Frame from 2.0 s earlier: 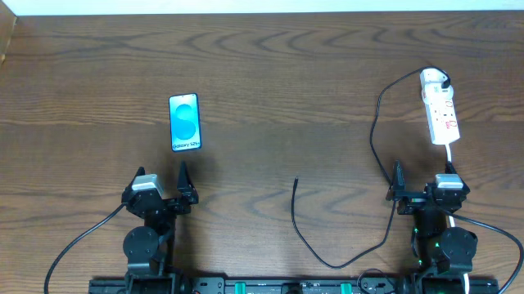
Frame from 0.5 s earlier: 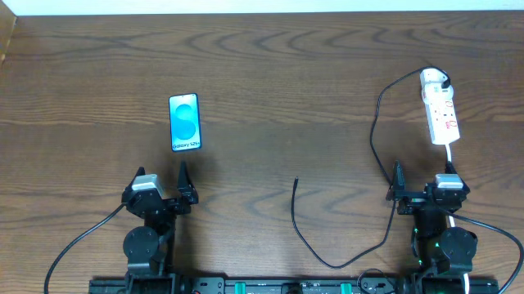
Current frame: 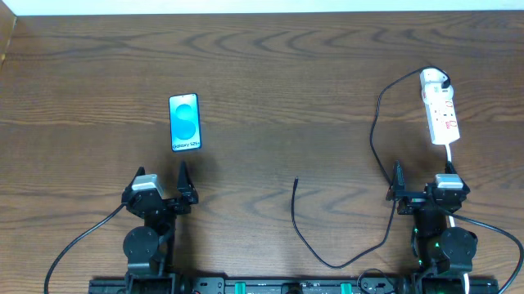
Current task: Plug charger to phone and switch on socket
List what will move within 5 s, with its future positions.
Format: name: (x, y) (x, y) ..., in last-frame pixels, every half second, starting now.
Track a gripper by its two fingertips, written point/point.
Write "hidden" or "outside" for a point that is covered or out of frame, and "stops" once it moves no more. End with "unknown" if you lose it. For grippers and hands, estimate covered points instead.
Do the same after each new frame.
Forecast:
robot's left gripper: (145, 168)/(183, 163) (145, 168)/(183, 163) (145, 168)/(183, 163) (145, 168)/(183, 163) (145, 168)/(183, 163) (144, 168)/(182, 163) (130, 132)/(173, 126) (129, 100)/(172, 94) (139, 87)/(179, 82) (150, 89)/(187, 86) (157, 100)/(192, 98)

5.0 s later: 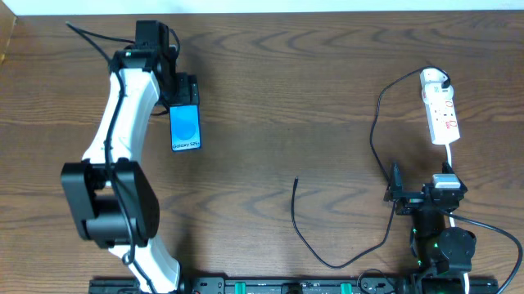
robot's left gripper: (157, 100)/(192, 98) (160, 108)/(194, 106) (161, 110)/(194, 108) (160, 110)/(197, 108) (162, 113)/(199, 110) (164, 111)/(200, 108) (168, 120)/(203, 116) (169, 118)/(203, 114) (167, 120)/(201, 116) stops

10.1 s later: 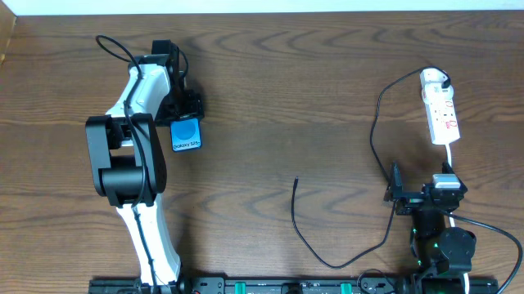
blue-screen Galaxy smartphone: (185, 123) (185, 123) (185, 123) (185, 123) (181, 112) (208, 100) (232, 89) (245, 82) stops
robot's left gripper: (172, 123)/(198, 119) (173, 123)/(198, 119) (173, 123)/(197, 119) (172, 123)/(197, 119) (167, 111)/(193, 106) (200, 99)/(222, 89) (236, 94)/(244, 69) (245, 91)/(246, 59) stops

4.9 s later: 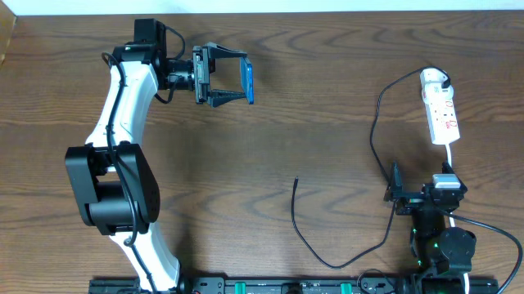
blue-screen Galaxy smartphone: (246, 79) (246, 79) (246, 79) (246, 79) (246, 79) (246, 78) (244, 84) (234, 90) (237, 95) stops
robot's left gripper: (246, 90)/(245, 57) (246, 90)/(245, 57) (246, 90)/(245, 57) (246, 90)/(245, 57) (246, 90)/(245, 57) (246, 90)/(245, 57) (242, 94)/(244, 63) (231, 101)/(238, 73) (232, 104)/(243, 78) stops
robot's right gripper: (393, 163)/(440, 162) (393, 163)/(440, 162) (393, 163)/(440, 162) (393, 163)/(440, 162) (393, 163)/(440, 162) (393, 163)/(440, 162) (393, 163)/(440, 162) (393, 163)/(440, 162) (396, 162)/(442, 162) (406, 149)/(455, 150) (358, 98)/(380, 95)

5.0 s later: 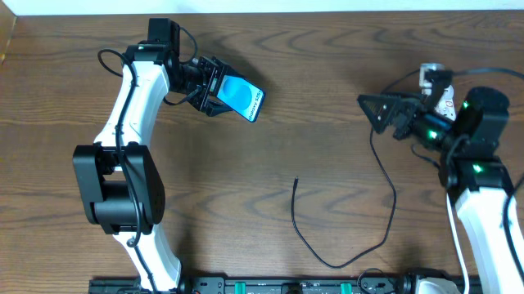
blue-screen Galaxy smartphone: (237, 95) (252, 98) (267, 101) (282, 104) (295, 107) (301, 109) (301, 109) (301, 109) (301, 109) (302, 109) (307, 109)
robot's left gripper: (232, 104)/(243, 78) (244, 104)/(256, 79) (258, 104)/(272, 79) (275, 110)/(290, 85) (288, 113)/(304, 89) (294, 114)/(311, 90) (294, 114)/(311, 90) (294, 114)/(311, 90) (294, 114)/(311, 90) (293, 116)/(313, 87) (290, 112)/(310, 84)
robot's right gripper: (358, 98)/(380, 95) (307, 105)/(319, 107) (293, 108)/(310, 111) (288, 112)/(310, 115) (291, 110)/(313, 112) (294, 110)/(309, 112) (297, 110)/(306, 111) (299, 111)/(304, 111) (301, 111)/(303, 111) (303, 111)/(303, 111) (311, 110)/(311, 110)

